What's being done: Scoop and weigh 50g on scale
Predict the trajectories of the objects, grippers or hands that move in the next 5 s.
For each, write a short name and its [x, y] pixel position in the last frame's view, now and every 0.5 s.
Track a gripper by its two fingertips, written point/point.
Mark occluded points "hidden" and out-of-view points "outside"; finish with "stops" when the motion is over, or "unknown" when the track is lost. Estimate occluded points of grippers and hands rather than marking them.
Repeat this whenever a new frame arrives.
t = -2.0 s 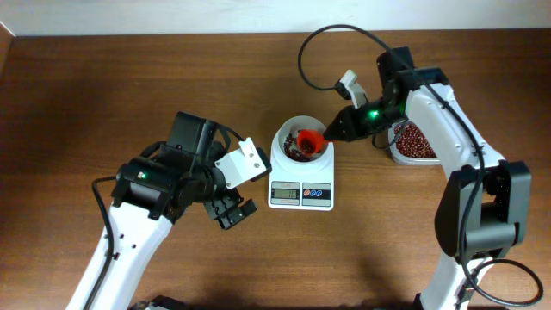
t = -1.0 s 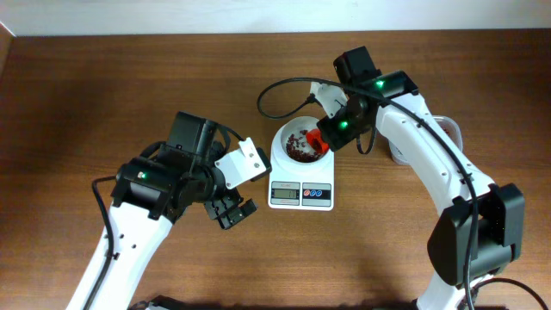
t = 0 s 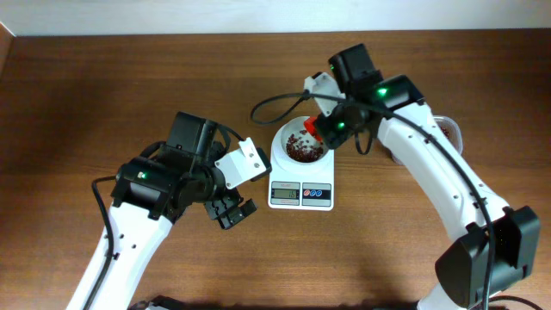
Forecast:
red measuring scoop: [317, 127] [349, 131] [434, 130] [451, 127] [447, 133] [430, 137] [440, 139] [443, 135] [419, 121] [325, 130] [324, 132]
robot's right gripper: [324, 128]/[324, 128] [328, 128]/[328, 128] [460, 126]/[460, 126] [453, 126]/[454, 126] [451, 130]/[451, 130] [425, 134]/[425, 134] [447, 136]/[447, 136] [460, 137]/[460, 138] [440, 122]/[440, 122] [342, 125]/[342, 125] [335, 127]/[335, 127]

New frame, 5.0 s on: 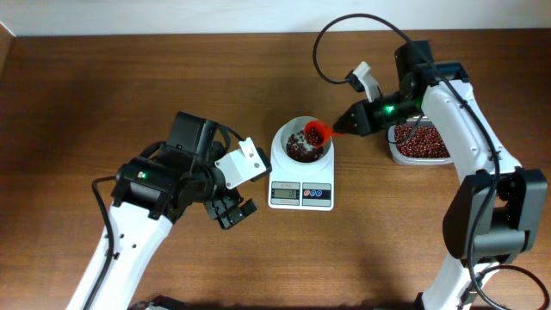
robot's right gripper: [335, 127]/[335, 127] [334, 125]/[334, 125] [334, 128]/[334, 128] [332, 131]/[332, 131] [334, 130]/[334, 130] [330, 131]/[330, 131] [326, 132]/[326, 132] [327, 123]/[327, 123] [321, 126]/[321, 126] [322, 127]/[322, 127] [429, 103]/[429, 103]

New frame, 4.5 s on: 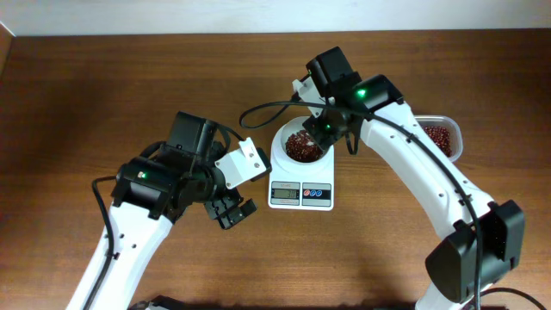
red measuring scoop: hidden hidden [443, 150] [427, 141] [434, 135] [425, 123] [385, 123] [338, 126] [317, 132] [320, 127] [322, 124]
robot's right gripper: [322, 127]/[322, 127] [429, 103]/[429, 103] [443, 141]/[443, 141] [425, 143]/[425, 143] [445, 137]/[445, 137] [440, 127]/[441, 128] [357, 122]/[357, 122] [325, 131]/[326, 131] [320, 134]/[321, 134] [328, 127]/[329, 127] [325, 128]/[325, 128]

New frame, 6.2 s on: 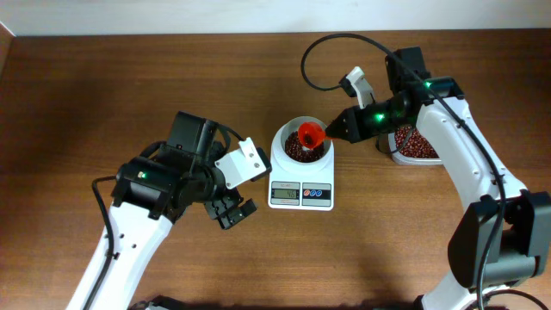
red measuring scoop: [318, 134] [336, 125] [355, 115] [312, 139] [316, 137] [350, 134] [391, 132] [327, 123] [317, 129] [314, 117] [371, 118]
robot's right gripper: [328, 131]/[328, 131] [452, 128]/[452, 128] [398, 113]/[398, 113] [318, 142]/[318, 142] [319, 140]/[320, 140] [330, 133]/[331, 133] [407, 131]/[407, 131] [342, 121]/[342, 121] [323, 129]/[323, 129] [321, 130]/[321, 130] [410, 111]/[410, 111]

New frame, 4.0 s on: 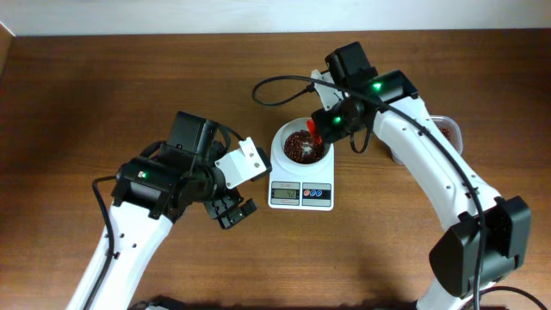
red measuring scoop: [317, 129] [314, 117] [371, 118] [422, 131] [426, 133] [386, 130] [316, 130] [310, 132] [312, 129] [314, 126] [414, 128]
robot's right gripper: [323, 129]/[323, 129] [321, 130]/[321, 130] [410, 111]/[410, 111] [417, 132]/[418, 132] [428, 129]/[429, 129] [405, 116]/[405, 116] [322, 134]/[323, 134] [316, 132]/[316, 132] [314, 132]/[314, 132] [308, 130]/[308, 130] [426, 125]/[426, 125]

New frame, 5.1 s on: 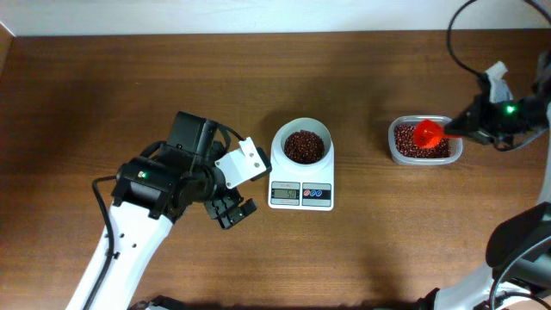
red measuring scoop: [434, 133] [478, 157] [454, 129] [444, 91] [543, 165] [489, 208] [434, 179] [452, 230] [470, 281] [473, 261] [476, 262]
robot's right gripper: [446, 131]/[446, 131] [487, 153]/[487, 153] [453, 122]/[453, 122] [450, 93]/[451, 93] outside [487, 228]/[488, 228] [443, 199]/[443, 199] [413, 212]/[450, 219] [429, 204]/[473, 213] [417, 200]/[465, 204] [399, 189]/[447, 184]

